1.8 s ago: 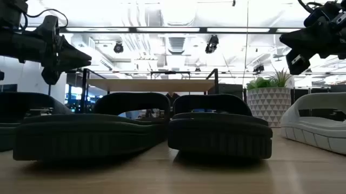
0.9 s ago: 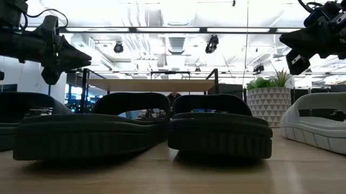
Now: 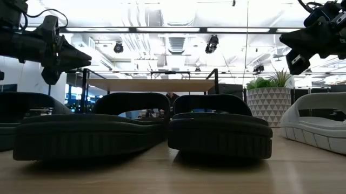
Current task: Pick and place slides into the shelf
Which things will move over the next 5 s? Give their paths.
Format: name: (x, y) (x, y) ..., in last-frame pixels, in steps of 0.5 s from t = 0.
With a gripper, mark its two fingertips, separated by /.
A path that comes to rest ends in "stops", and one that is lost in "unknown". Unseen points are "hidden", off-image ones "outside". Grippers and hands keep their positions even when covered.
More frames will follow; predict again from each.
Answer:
robot's left gripper: (89, 64)/(90, 61) (89, 64)/(90, 61) (90, 60)/(91, 56) (77, 4)/outside outside outside outside outside outside (82, 36)/(78, 30) (78, 43)/(74, 37)
robot's right gripper: (280, 39)/(280, 39) (270, 27)/(270, 27) (274, 17)/(274, 17) outside outside outside outside (292, 2)/(296, 9) (300, 34)/(295, 37) (235, 65)/(235, 61) (200, 84)/(205, 80)

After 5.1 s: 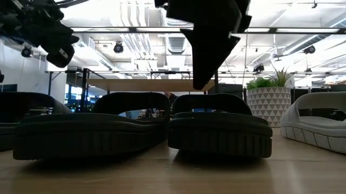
black slide sandal: (219, 127) (219, 127) (219, 127) (219, 119) (210, 107) (192, 86) (174, 66) (168, 66) (169, 72) (169, 73) (172, 72)
robot's left gripper: (78, 42)/(74, 37) (78, 42)/(74, 37) (77, 42)/(74, 37) (77, 42)/(74, 37) (78, 43)/(74, 38) (80, 46)/(77, 41) (83, 48)/(80, 44) (84, 49)/(81, 44) stops
robot's right gripper: (200, 87)/(204, 82) (201, 93)/(207, 82) (204, 108)/(208, 93) (212, 111)/(214, 101) (200, 94)/(200, 93) (185, 42)/(185, 42) (166, 50)/(166, 50) (170, 63)/(170, 63) (170, 74)/(170, 74) (169, 75)/(169, 74) (171, 73)/(173, 69)

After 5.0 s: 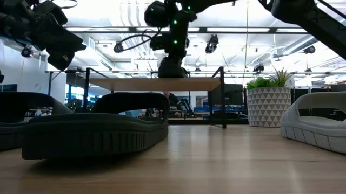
robot's left gripper: (85, 50)/(83, 46) (85, 49)/(83, 45) (85, 49)/(83, 45) (87, 37)/(84, 33) (100, 5)/outside outside (154, 11)/(153, 4) (166, 20)/(165, 15) (154, 36)/(153, 36) (146, 7)/(146, 6) (112, 45)/(111, 46)
robot's right gripper: (172, 74)/(174, 70) (174, 63)/(176, 59) (167, 19)/(169, 21) (183, 17)/(192, 18) outside outside outside (264, 19)/(266, 24) (268, 28)/(270, 31) (274, 29)/(274, 32) (280, 36)/(280, 38)

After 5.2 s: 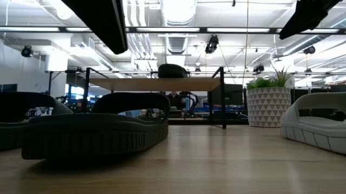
black slide sandal: (97, 128) (97, 128) (97, 128) (100, 126) (132, 126) (136, 53) (127, 31) (135, 57) (142, 71) stops
robot's left gripper: (123, 50)/(122, 50) (138, 61)/(141, 67) (133, 84)/(135, 95) (136, 102)/(138, 114) (140, 109)/(140, 110) (138, 38)/(138, 38) (132, 30)/(132, 30) (137, 52)/(137, 52) (146, 68)/(146, 68) (148, 71)/(148, 71) (146, 72)/(147, 75)
robot's right gripper: (280, 36)/(280, 38) (280, 36)/(280, 39) (283, 40)/(283, 41) (283, 40)/(283, 41) (282, 40)/(282, 41) (281, 39)/(282, 40) (281, 39)/(282, 40) (280, 38)/(281, 39) (275, 42)/(276, 42) stops

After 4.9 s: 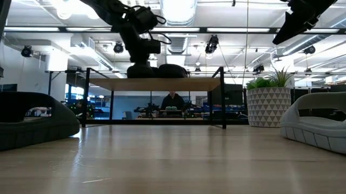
robot's left gripper: (147, 71)/(148, 74) (148, 65)/(149, 68) (149, 55)/(150, 58) (155, 23)/(158, 21) outside outside outside outside outside outside outside
robot's right gripper: (274, 43)/(275, 44) (274, 43)/(276, 44) (275, 43)/(276, 44) (280, 42)/(280, 44) (311, 2)/(305, 14) outside/(283, 11) (272, 31)/(269, 43) (244, 26)/(242, 33) (249, 36)/(247, 43) (267, 55)/(264, 59) (260, 58)/(262, 63)

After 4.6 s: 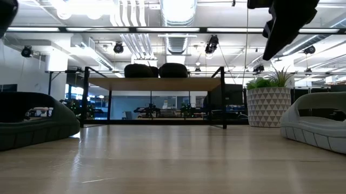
robot's right gripper: (268, 56)/(266, 60) (259, 59)/(261, 63) (256, 58)/(258, 62) (245, 54)/(247, 57) (245, 54)/(246, 57) (243, 50)/(245, 53) (244, 52)/(246, 55) (250, 66)/(252, 67) (249, 66)/(251, 67) stops

